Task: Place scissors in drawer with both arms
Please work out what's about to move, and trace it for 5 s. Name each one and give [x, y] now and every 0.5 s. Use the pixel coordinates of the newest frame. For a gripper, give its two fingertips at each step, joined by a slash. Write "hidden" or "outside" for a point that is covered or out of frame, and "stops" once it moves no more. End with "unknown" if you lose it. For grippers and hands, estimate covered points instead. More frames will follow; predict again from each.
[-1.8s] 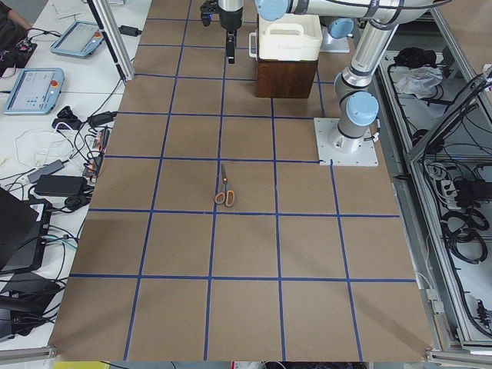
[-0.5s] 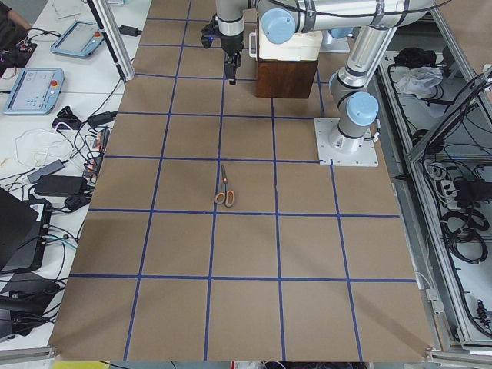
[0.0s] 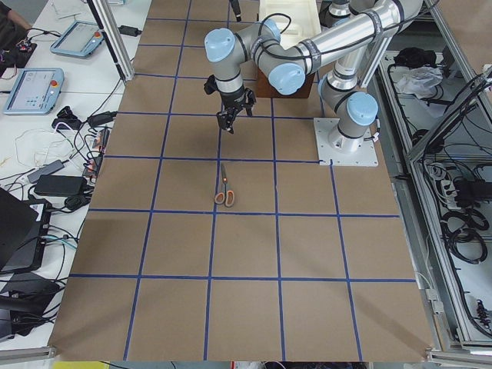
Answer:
robot's left gripper: [233, 132]/[249, 117] [220, 157]/[242, 148] [212, 178]/[234, 172] [211, 185]/[233, 180] [213, 187]/[235, 183] [212, 187]/[233, 184] [213, 187]/[233, 185] [214, 187]/[233, 185] [217, 187]/[228, 187] stops
robot's right gripper: [240, 23]/[237, 13] [241, 32]/[231, 26] [244, 37]/[230, 35] [249, 43]/[233, 45] [250, 46]/[236, 48] [250, 45]/[236, 47] [251, 45]/[237, 47] [253, 43]/[239, 45] [254, 44]/[240, 47] [254, 47]/[240, 50] [252, 48]/[240, 51]

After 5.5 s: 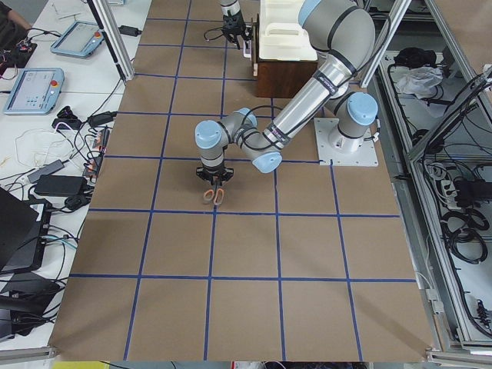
orange-handled scissors: [215, 185] [212, 179] [210, 173] [208, 167] [208, 166] [209, 158] [210, 135] [211, 112] [218, 89] [225, 65] [230, 52]
wooden drawer with white handle: [270, 51] [264, 51] [257, 51] [247, 51] [241, 51] [236, 51] stops
robot's left gripper: [214, 183]/[221, 184] [211, 179]/[219, 179] [208, 172]/[216, 172] [208, 165]/[215, 166] [208, 165]/[216, 165] [207, 160]/[215, 160] [206, 136]/[213, 137] [209, 113]/[217, 113] [214, 92]/[222, 91] [222, 68]/[229, 67] [228, 48]/[235, 47]
robot's right gripper: [248, 49]/[241, 51] [243, 49]/[236, 50] [236, 50]/[229, 51] [225, 51]/[219, 51] [218, 50]/[211, 50] [214, 51]/[208, 52] [214, 52]/[207, 52] [212, 53]/[205, 53] [216, 41]/[201, 37] [221, 10]/[210, 2] outside

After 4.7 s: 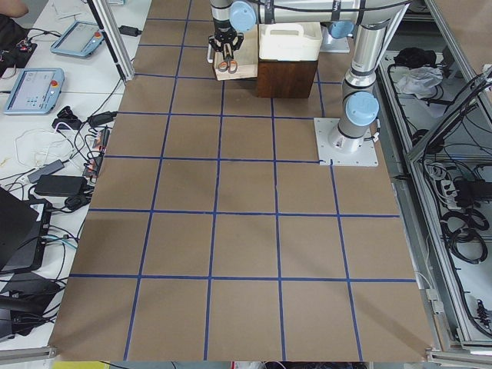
orange-handled scissors: [228, 58] [231, 49] [235, 44] [237, 47] [238, 50] [238, 52] stops
robot's left gripper: [225, 59]/[232, 59] [229, 46]/[235, 45] [232, 45]/[238, 45] [236, 48]/[242, 47] [236, 51]/[242, 50] [236, 53]/[242, 52] [236, 53]/[243, 52] [234, 51]/[245, 49] [227, 40]/[239, 38] [221, 39]/[235, 34] [228, 47]/[240, 34]

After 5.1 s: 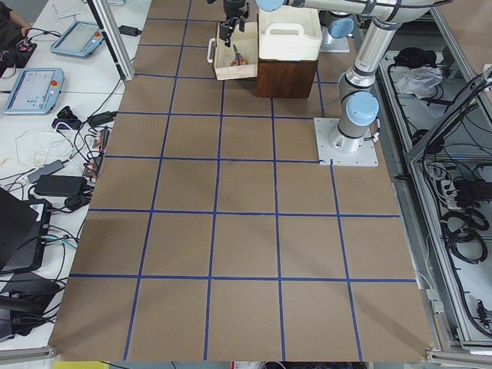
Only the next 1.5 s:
robot's left gripper: [229, 48]/[241, 34] [235, 59]/[238, 42] [240, 62]/[241, 44] [242, 66]/[241, 50]

